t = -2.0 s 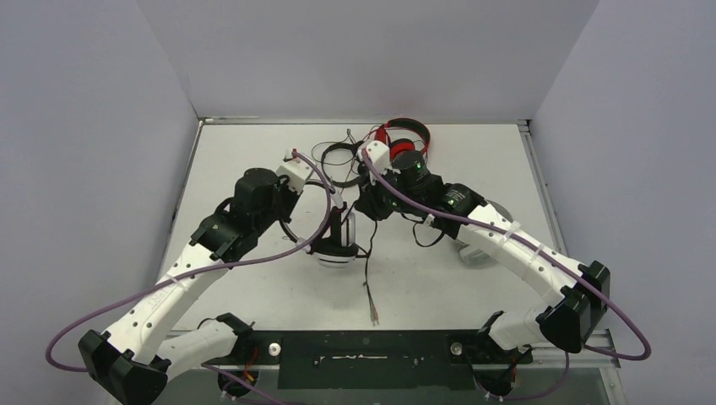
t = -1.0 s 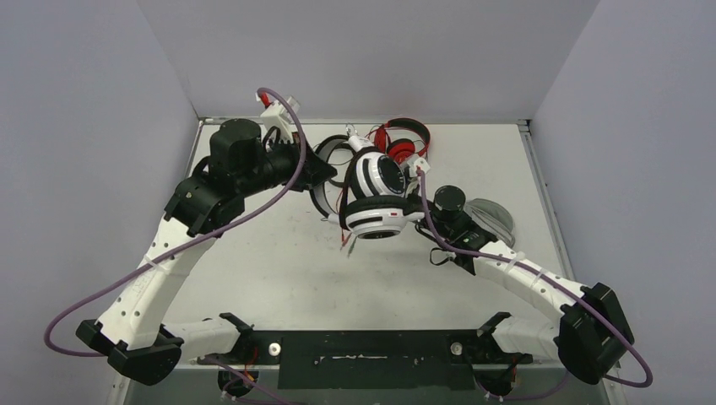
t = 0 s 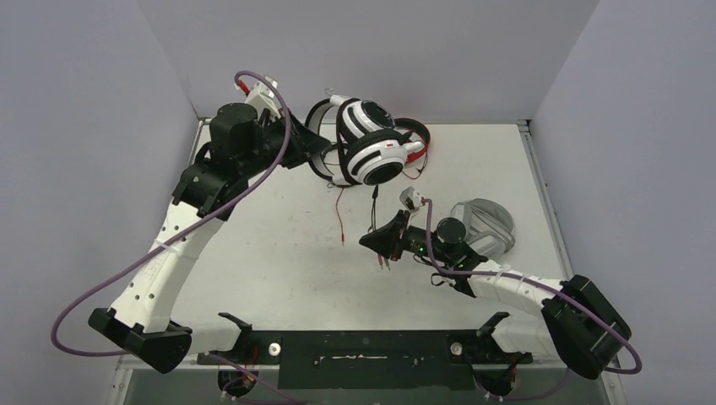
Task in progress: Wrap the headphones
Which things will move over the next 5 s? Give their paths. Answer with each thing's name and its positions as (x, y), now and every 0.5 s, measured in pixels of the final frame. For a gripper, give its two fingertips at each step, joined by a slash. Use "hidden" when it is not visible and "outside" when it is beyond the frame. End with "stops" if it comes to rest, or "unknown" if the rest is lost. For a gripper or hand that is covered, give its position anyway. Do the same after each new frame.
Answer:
white and black headphones: (360, 142) (353, 178) (346, 215) (339, 251) (345, 247) (351, 242) (352, 214) (352, 178) (356, 160) (358, 153) (353, 184)
robot's left gripper: (327, 142)/(329, 141) (291, 164)/(294, 163) (299, 191)/(301, 191) (316, 212)/(318, 214) (325, 215)/(326, 217) (332, 212)/(334, 213) (325, 190)/(327, 190) (324, 161)/(326, 161) (332, 147)/(334, 147) (332, 140)/(334, 140) (329, 163)/(331, 163)
robot's right gripper: (360, 240)/(361, 238) (346, 250)/(347, 248) (350, 232)/(352, 229) (375, 214)/(379, 212) (382, 232)/(393, 224) (394, 230)/(413, 218) (401, 239)/(427, 227) (391, 251)/(414, 238) (377, 242)/(398, 229) (378, 223)/(379, 222) (420, 155)/(423, 154)

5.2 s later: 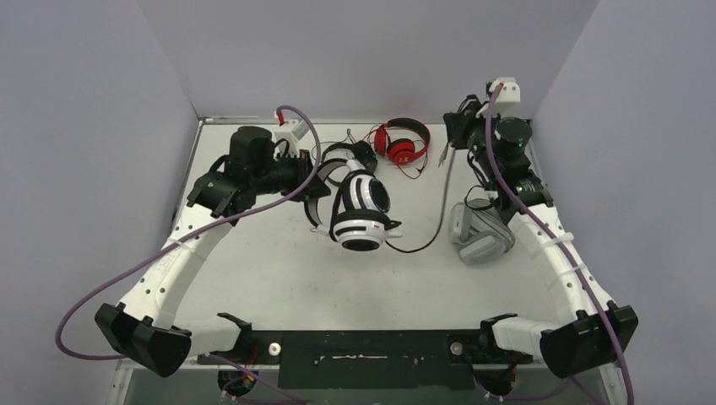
white and black headphones: (350, 199) (344, 178) (310, 150) (281, 134) (292, 160) (324, 192) (352, 234) (363, 241) (334, 179) (323, 165) (329, 187)
robot's left gripper: (328, 190)/(330, 190) (312, 176)/(314, 175) (263, 139)/(264, 137) (238, 162)/(240, 160) (253, 180)/(255, 179) (285, 184)/(287, 183) (328, 213)/(330, 214) (337, 219)/(339, 220) (304, 174)/(305, 173) (294, 178)/(295, 177) (300, 206)/(302, 205)
robot's right gripper: (444, 116)/(447, 116) (431, 130)/(434, 129) (405, 177)/(407, 175) (403, 168)/(405, 166) (378, 182)/(379, 179) (380, 118)/(382, 116) (411, 95)/(413, 94) (432, 122)/(434, 122) (402, 193)/(404, 193) (349, 239)/(351, 238) (324, 226)/(326, 224)

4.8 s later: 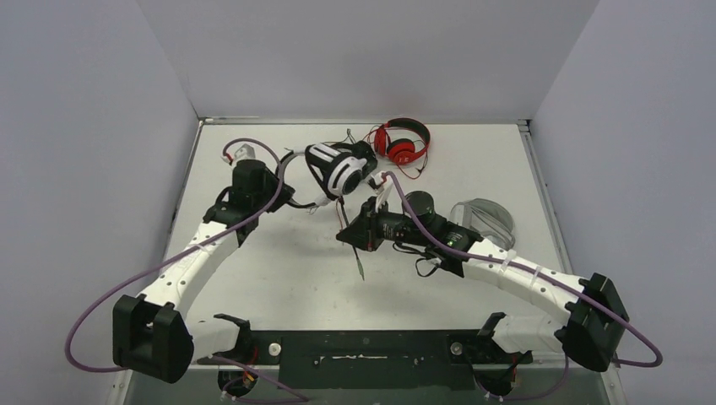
white and black headphones: (324, 175) (336, 203) (341, 219) (345, 221) (349, 222) (352, 224) (351, 224) (345, 212) (360, 221) (387, 232) (413, 225)
robot's left gripper: (291, 191)/(293, 190) (303, 208)/(305, 207) (305, 223)/(307, 223) (311, 227)/(314, 226) (313, 229)/(316, 228) (317, 232)/(319, 231) (316, 233)/(319, 232) (308, 217)/(310, 217) (326, 221)/(328, 221) (356, 222)/(359, 222) (381, 212)/(383, 212)
robot's right gripper: (337, 235)/(339, 234) (324, 223)/(326, 221) (323, 219)/(337, 216) (317, 215)/(337, 210) (321, 212)/(335, 208) (328, 209)/(338, 204) (336, 197)/(354, 187) (393, 176)/(418, 172) (413, 180)/(439, 176) (418, 187)/(444, 184) (421, 190)/(448, 187)

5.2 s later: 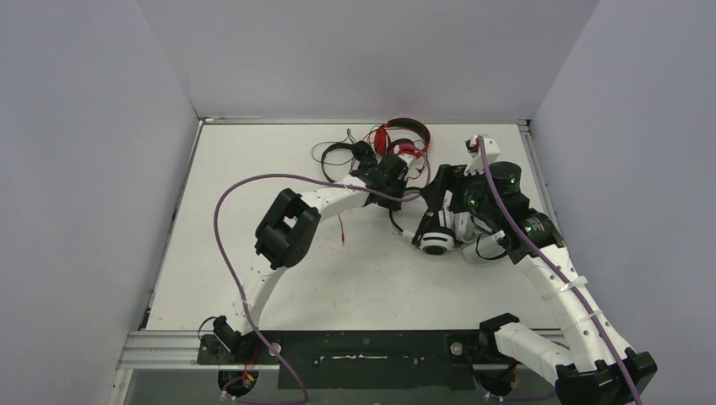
white and black headphones: (424, 222) (451, 229) (462, 233) stops
black headphones: (349, 163) (349, 163) (349, 163) (349, 163) (349, 163) (349, 163) (344, 167) (321, 178) (299, 192) (294, 217) (306, 243)
grey headphones: (486, 230) hidden hidden (524, 235) stops
robot's left gripper: (397, 208)/(399, 208) (431, 213)/(433, 214) (419, 212)/(436, 218) (342, 168)/(374, 168) (308, 177)/(331, 171) (308, 172)/(324, 167) (316, 173)/(324, 171) (289, 178)/(291, 178) (256, 200)/(258, 200) (251, 207)/(253, 207) (272, 239)/(273, 239)
robot's right gripper: (422, 191)/(449, 187) (425, 190)/(452, 186) (444, 180)/(474, 178) (448, 178)/(478, 177) (444, 180)/(473, 180) (444, 178)/(473, 178) (441, 179)/(471, 178) (435, 190)/(464, 190) (375, 233)/(398, 223) (349, 252)/(367, 229) (363, 258)/(381, 230)

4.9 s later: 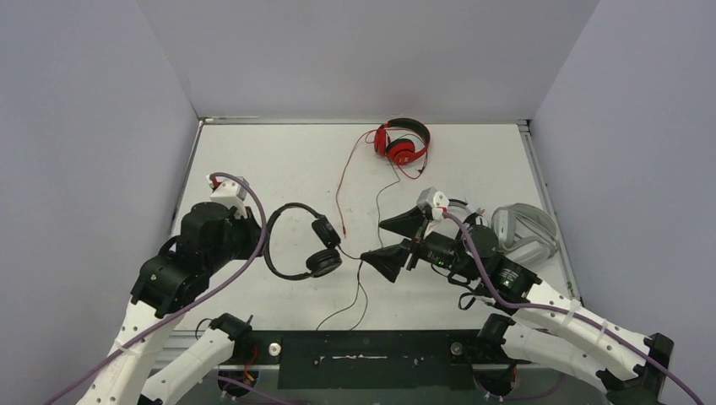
black headphones: (302, 242) (317, 248) (324, 250) (328, 252) (329, 254) (330, 255) (327, 253) stops
robot's left gripper: (267, 234)/(268, 234) (284, 242)/(286, 242) (298, 240)/(299, 240) (299, 241)/(301, 241) (291, 240)/(311, 243) (302, 246)/(303, 246) (297, 248)/(299, 248) stops
robot's right gripper: (361, 254)/(378, 223) (345, 244)/(371, 230) (332, 242)/(361, 235) (341, 246)/(350, 245) (339, 245)/(347, 245) (338, 245)/(346, 245) (326, 255)/(352, 245) (335, 254)/(348, 246) (344, 251)/(354, 244) (331, 261)/(361, 239) (355, 249)/(387, 228)

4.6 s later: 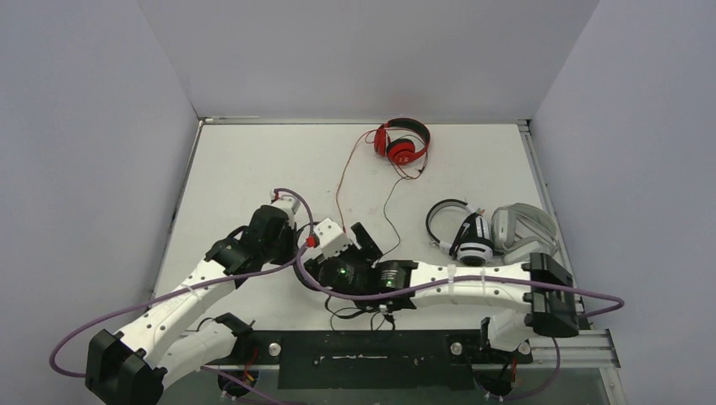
black headphones: (327, 255) (325, 248) (320, 214) (321, 198) (321, 189) (323, 191) (331, 190) (333, 177) (271, 161) (242, 175) (295, 177)
robot's left gripper: (297, 253)/(299, 253) (295, 250)/(297, 250) (287, 213)/(289, 213) (289, 189)/(291, 189) (286, 188)/(288, 188) (288, 190)/(290, 190) (301, 192)/(302, 192) (315, 184)/(316, 183) (163, 169)/(164, 168) (254, 182)/(256, 181) (291, 196)/(293, 196)
robot's right gripper: (327, 265)/(358, 240) (366, 256)/(396, 236) (378, 268)/(403, 247) (367, 252)/(388, 227) (384, 236)/(409, 210) (384, 227)/(407, 207) (377, 210)/(388, 199) (391, 206)/(393, 205) (436, 218)/(438, 218) (389, 215)/(414, 205) (394, 218)/(418, 204)

